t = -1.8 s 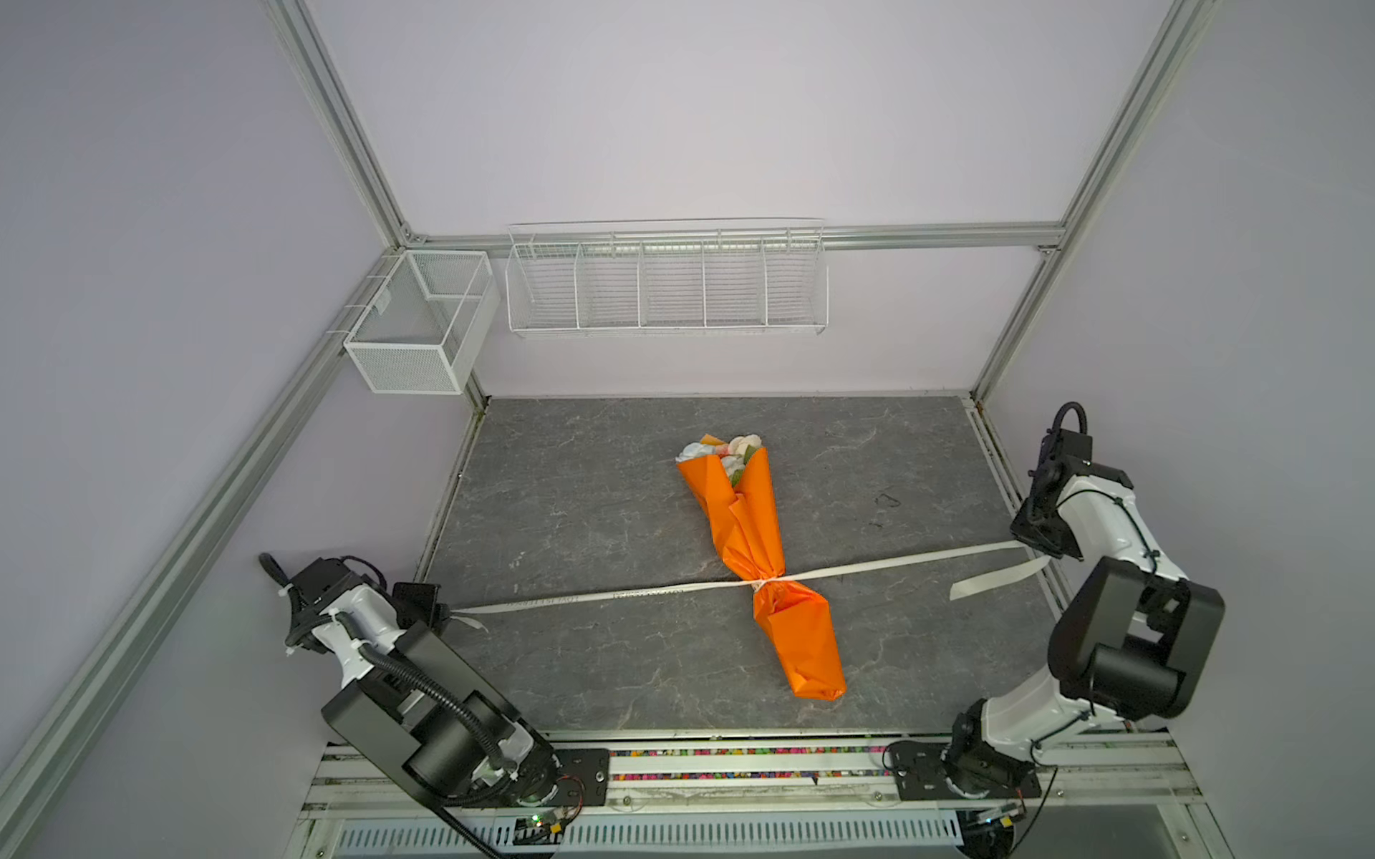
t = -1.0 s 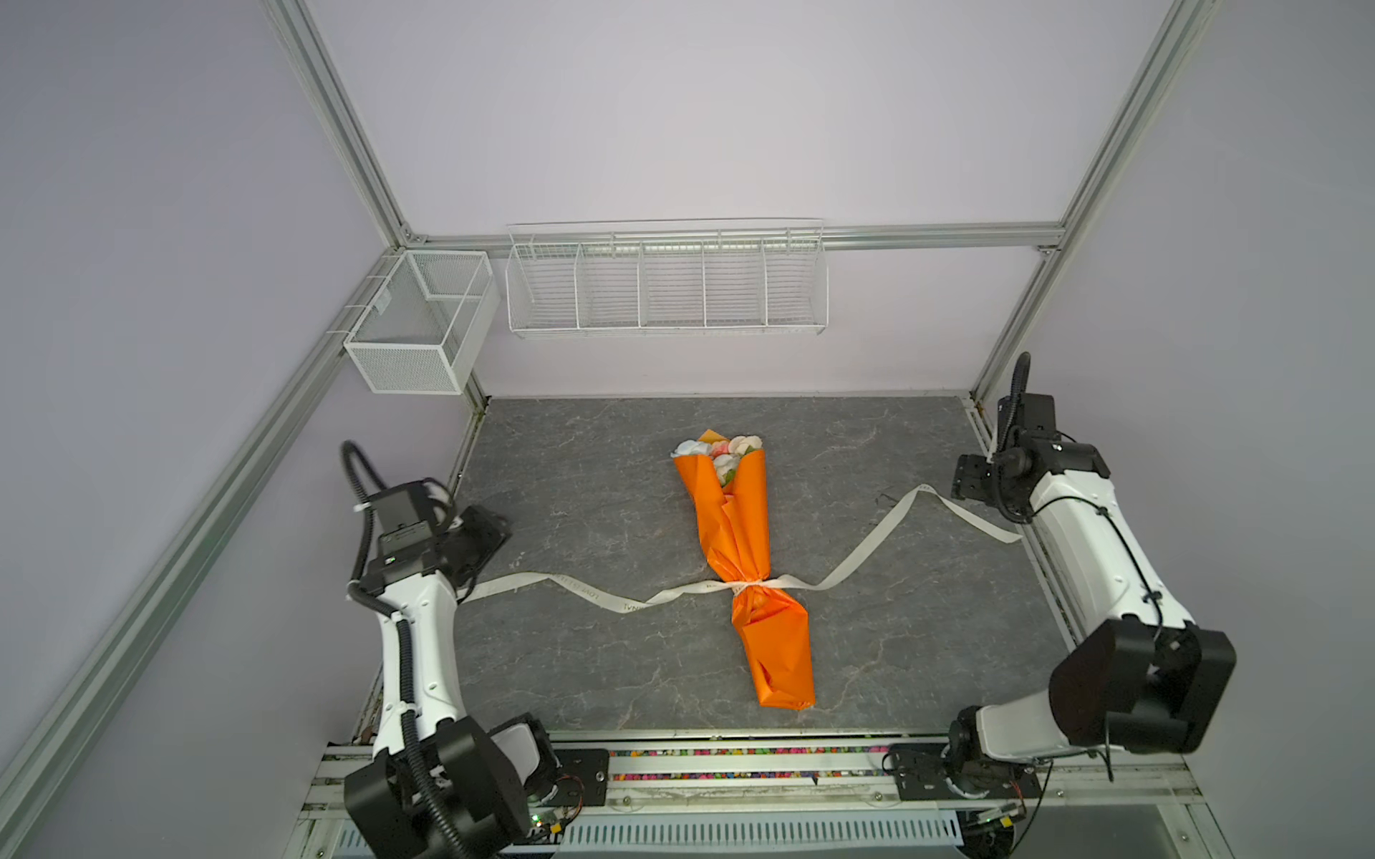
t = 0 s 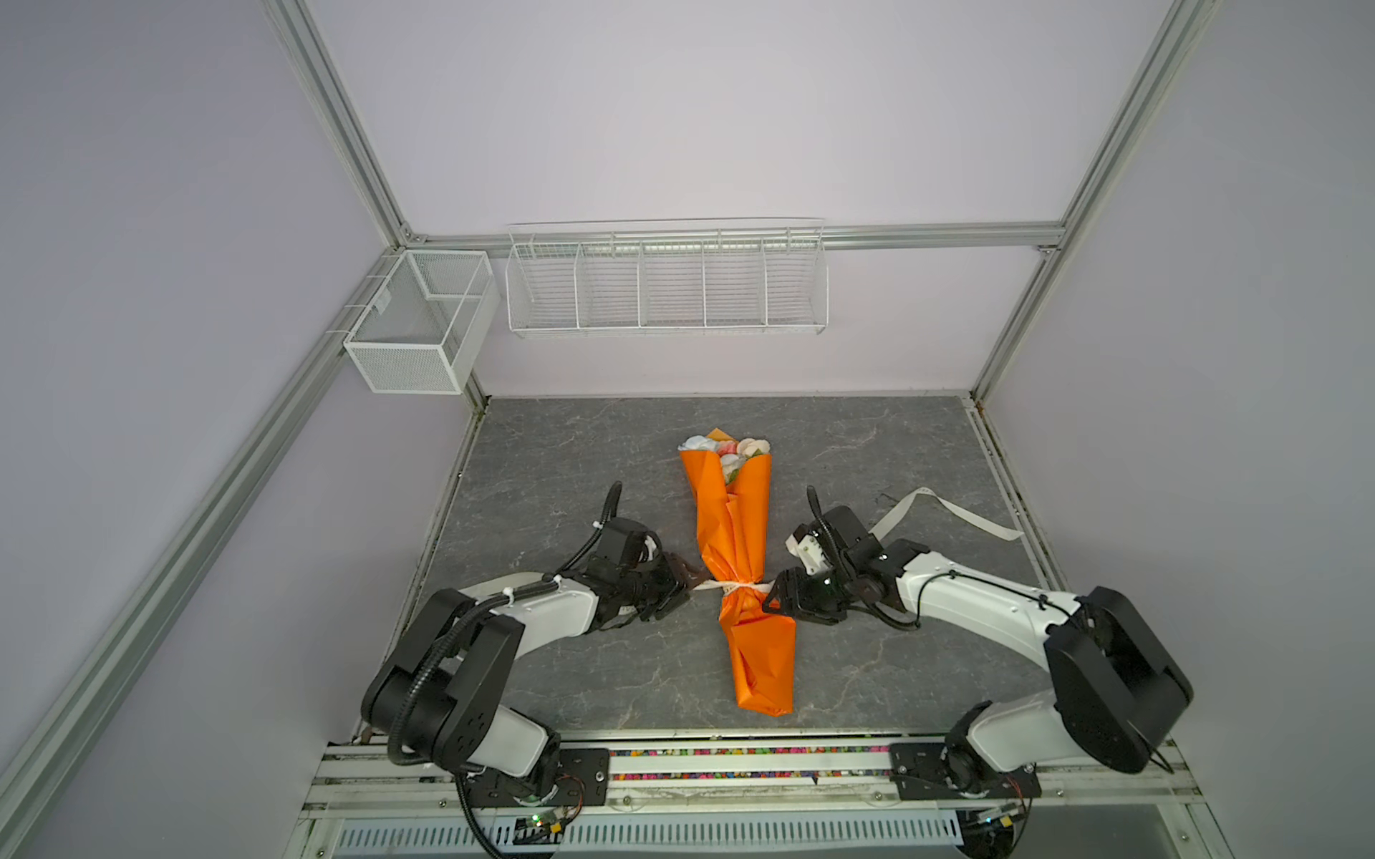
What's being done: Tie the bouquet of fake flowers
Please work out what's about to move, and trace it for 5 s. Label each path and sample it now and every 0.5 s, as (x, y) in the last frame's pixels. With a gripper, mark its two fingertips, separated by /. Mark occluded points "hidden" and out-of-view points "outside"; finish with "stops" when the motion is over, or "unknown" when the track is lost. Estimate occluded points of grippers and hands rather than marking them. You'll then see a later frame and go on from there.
left gripper: (698, 573)/(694, 586) (694, 570)/(690, 580) (689, 566)/(687, 574) (687, 545)/(687, 552) (695, 526)/(695, 533) (711, 522)/(711, 528) (719, 528)/(718, 536) (710, 547)/(707, 557) (699, 568)/(695, 578) (715, 571)/(710, 578) (715, 571)/(711, 578)
right gripper: (765, 595)/(771, 608) (769, 583)/(776, 596) (774, 572)/(780, 584) (774, 563)/(782, 577) (757, 557)/(770, 576) (726, 557)/(745, 577) (715, 549)/(731, 569) (725, 552)/(736, 566) (737, 564)/(743, 572) stops

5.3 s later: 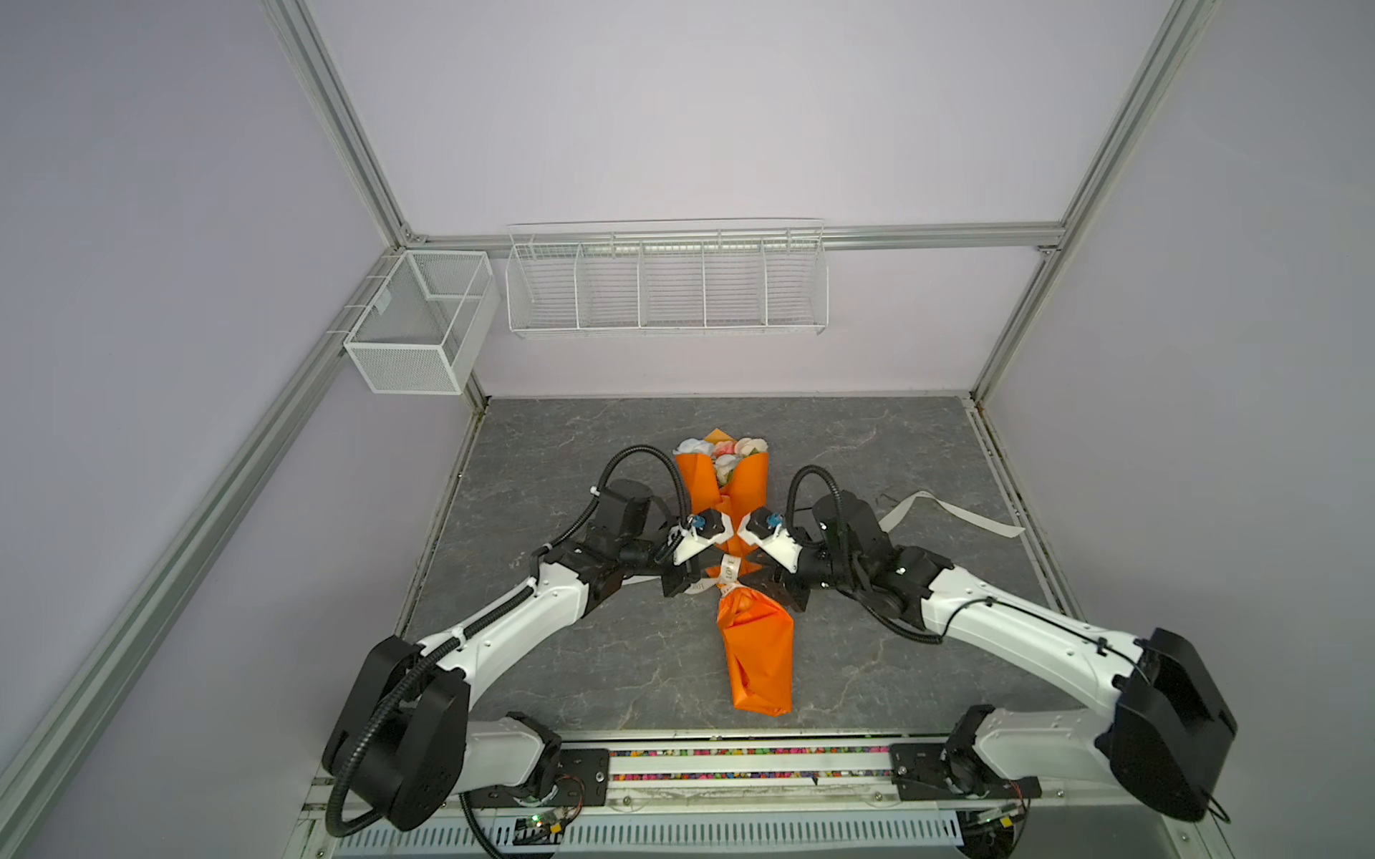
cream ribbon: (765, 586) (771, 586) (778, 586) (778, 586) (778, 586) (772, 574) (752, 561) (738, 566) (730, 576) stops
right gripper: (739, 576)/(746, 582) (814, 542)/(825, 553) (881, 513)/(894, 523) (886, 508)/(897, 516) (888, 500)/(894, 504) (816, 478)/(822, 483) (696, 478)/(701, 484) (675, 501)/(683, 508) (732, 536)/(743, 548) (774, 564)/(786, 579) (777, 553)/(789, 569)

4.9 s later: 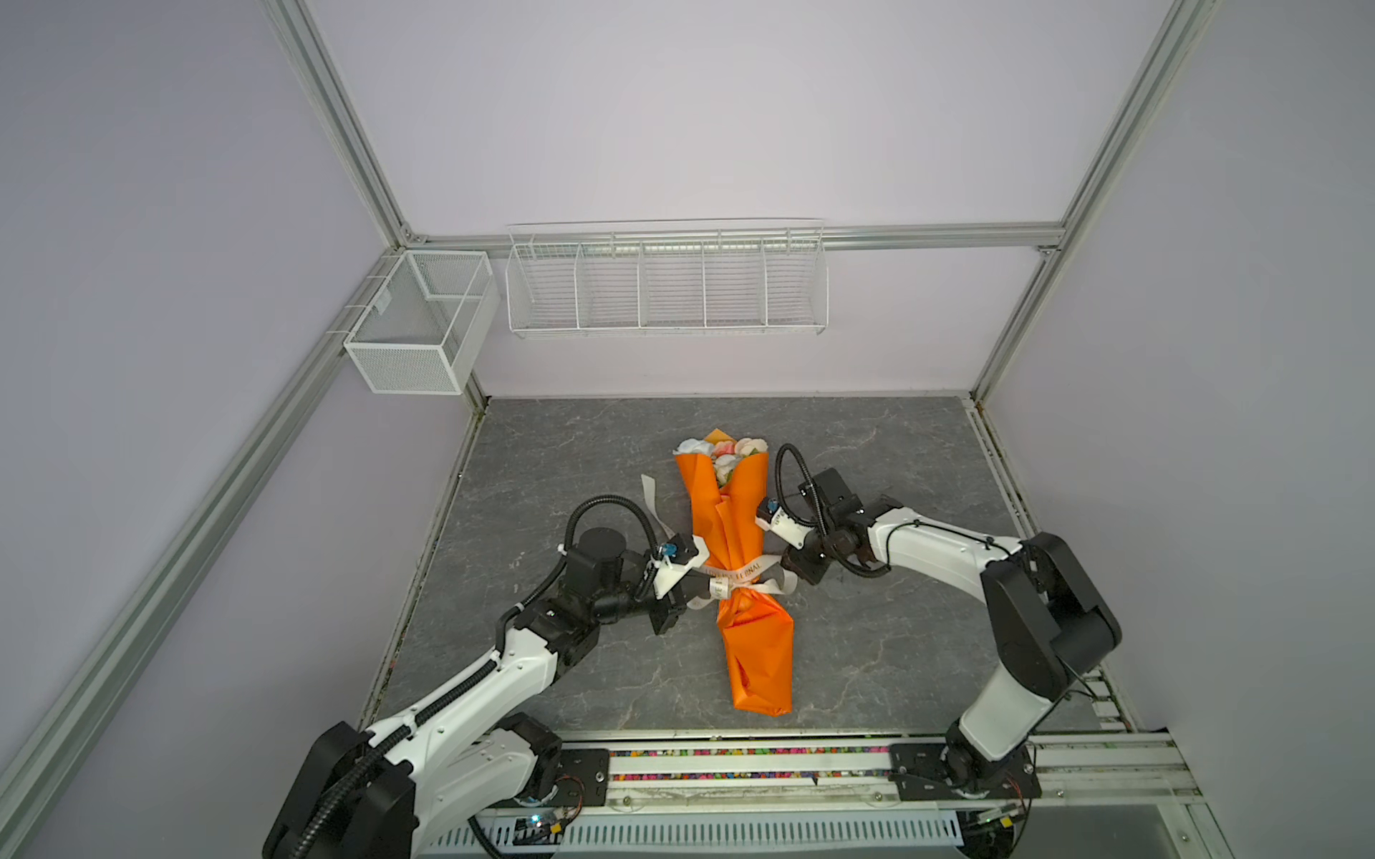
cream ribbon: (720, 576) (718, 576) (712, 577) (708, 580) (704, 581) (700, 582) (683, 578) (673, 576) stops
left gripper: (705, 586)/(698, 595) (705, 586)/(698, 595) (705, 584)/(698, 594) (707, 577)/(698, 591) (709, 573)/(698, 591) (711, 569)/(698, 591) (689, 545)/(680, 562) (673, 527)/(664, 538) (670, 523)/(663, 531) (651, 515)/(648, 521) (626, 543)/(624, 550)
right gripper: (782, 560)/(793, 576) (761, 545)/(773, 561) (738, 564)/(749, 575) (739, 568)/(750, 578) (732, 572)/(741, 581) (725, 576)/(732, 583) (721, 576)/(727, 583) (717, 576)/(724, 582) (715, 576)/(722, 582) (723, 566)/(727, 573) (728, 554)/(733, 560)

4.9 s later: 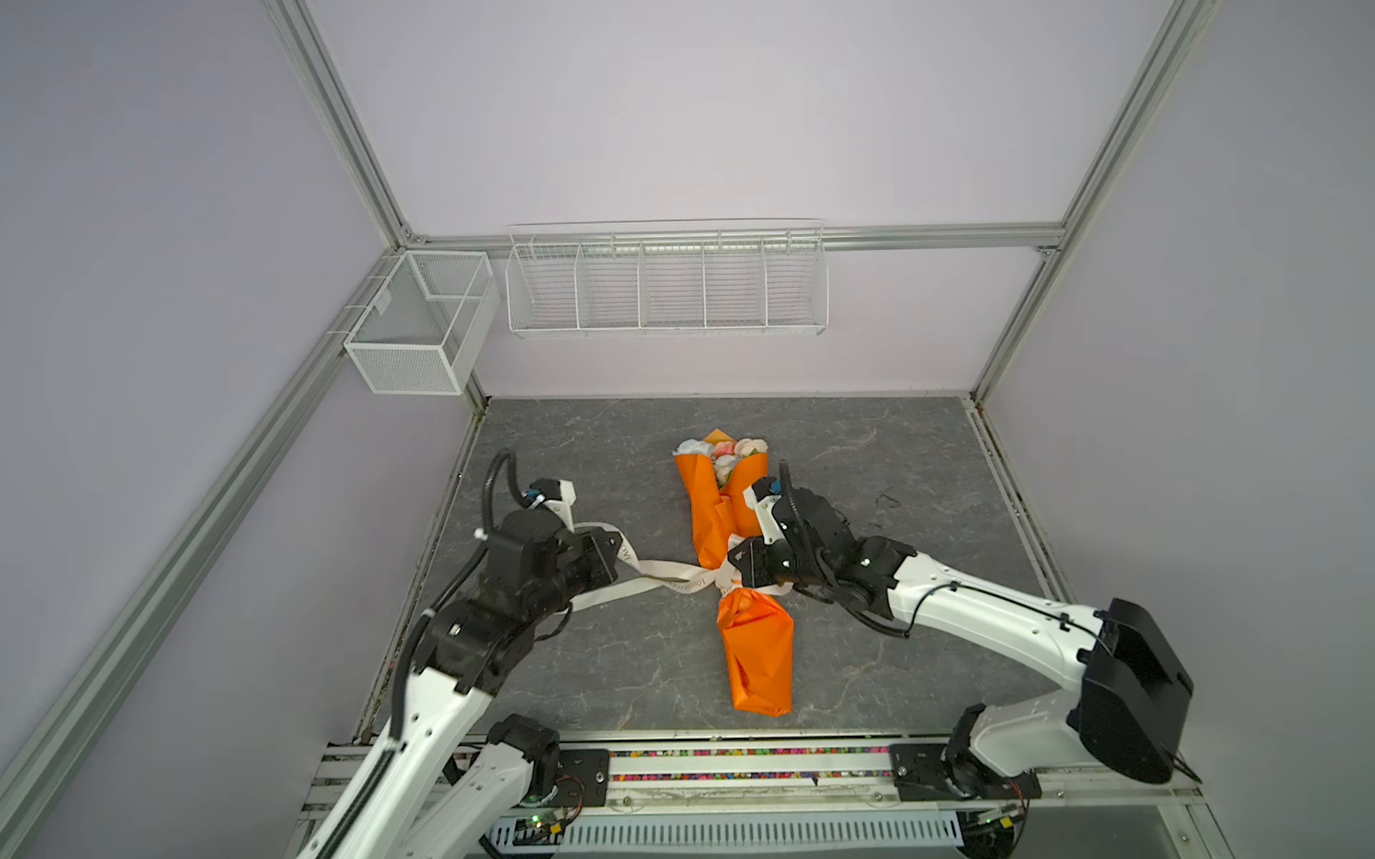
cream ribbon: (668, 576) (677, 584) (741, 606) (763, 606) (769, 606) (764, 607) (763, 608) stops
left gripper: (619, 537)/(617, 543) (653, 569)/(653, 576) (771, 638)/(771, 644) (829, 655)/(827, 661) (854, 645)/(847, 654) (804, 625)/(790, 639) (751, 587)/(737, 604) (730, 553)/(719, 570) (733, 544)/(720, 560) stops
right gripper: (728, 554)/(733, 560) (728, 552)/(733, 558) (735, 545)/(739, 552) (743, 537)/(748, 543) (747, 528)/(752, 535) (744, 530)/(749, 536) (734, 539)/(739, 546) (721, 556)/(725, 562) (715, 564)/(720, 570) (718, 569)/(725, 578) (732, 578)/(740, 588)

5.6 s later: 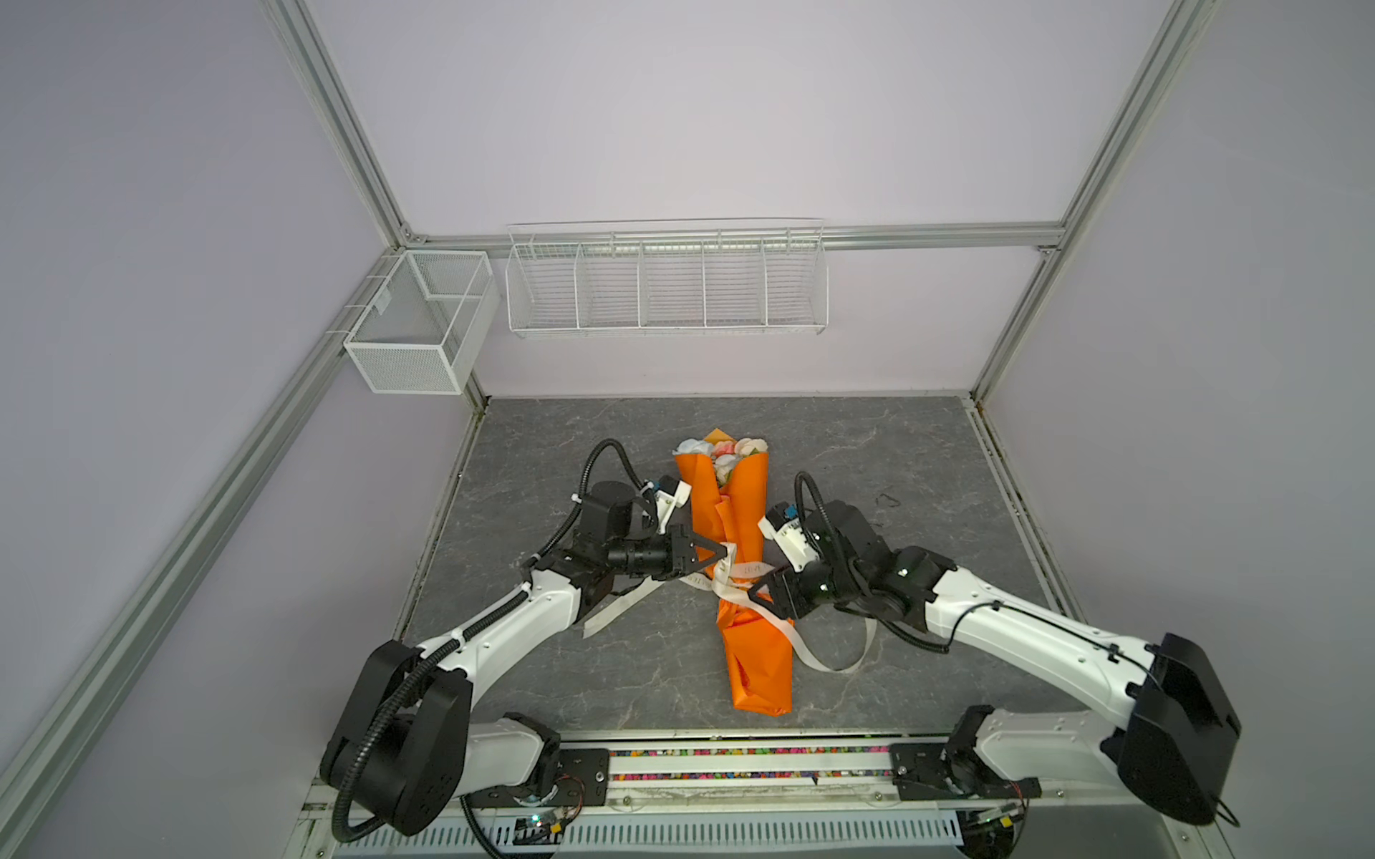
left gripper: (726, 548)/(724, 554) (724, 551)/(722, 558) (720, 554)/(718, 560) (701, 562)/(699, 568) (682, 583)/(680, 590) (669, 599)/(667, 606) (667, 607)/(663, 618) (683, 601)/(674, 616) (707, 587)/(695, 604) (732, 572)/(716, 593) (741, 575)/(724, 592)
right gripper: (748, 588)/(758, 601) (763, 623)/(775, 635) (784, 620)/(793, 629) (798, 620)/(804, 627) (801, 610)/(806, 617) (803, 602)/(807, 608) (797, 598)/(801, 604) (790, 597)/(794, 604) (785, 598)/(790, 605) stops

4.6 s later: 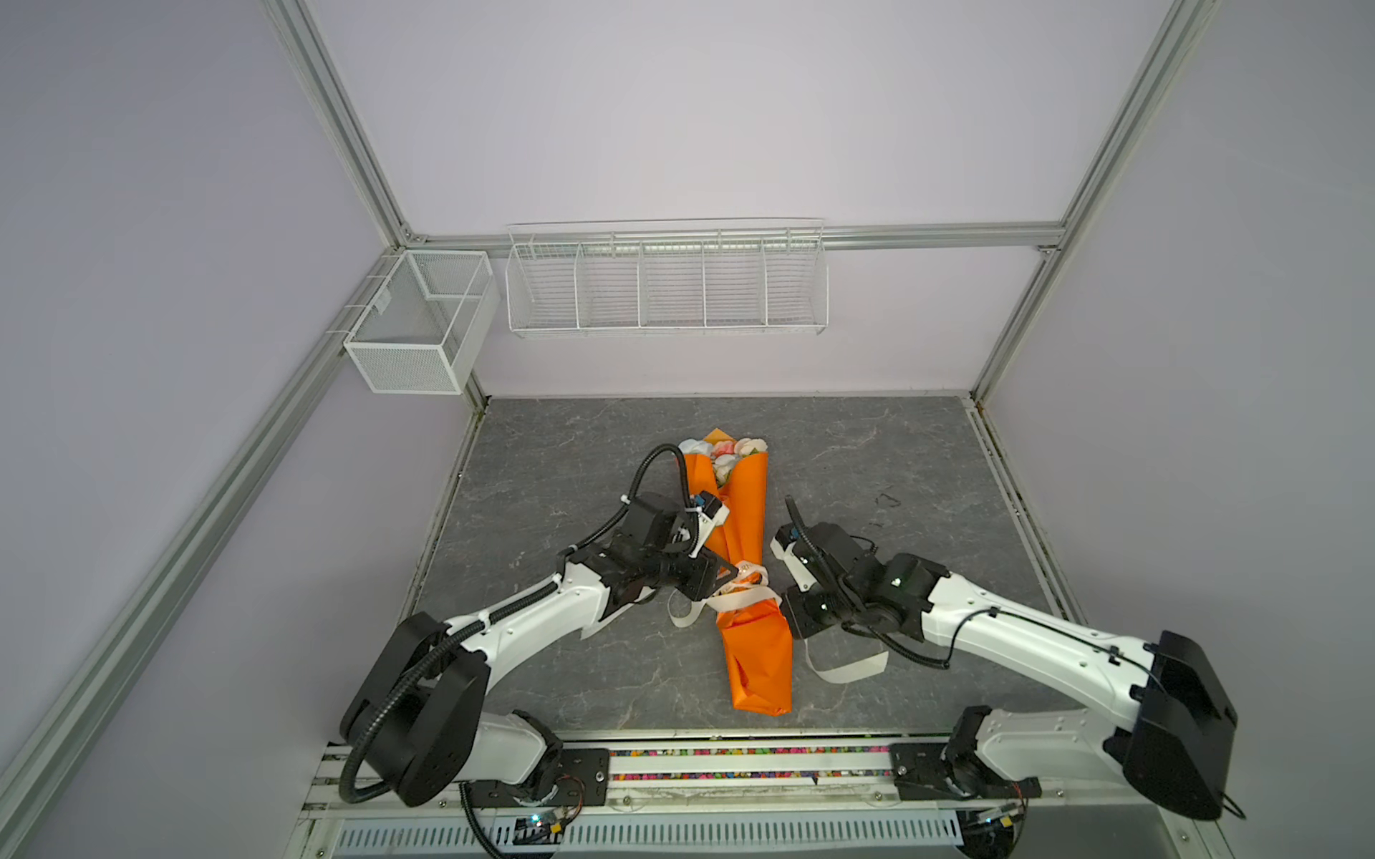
right gripper: (780, 599)/(784, 606) (779, 600)/(783, 607) (771, 600)/(776, 606) (762, 597)/(767, 605) (753, 594)/(760, 604) (752, 575)/(761, 587) (745, 556)/(758, 568) (728, 570)/(743, 580) (734, 582)/(749, 592) stops

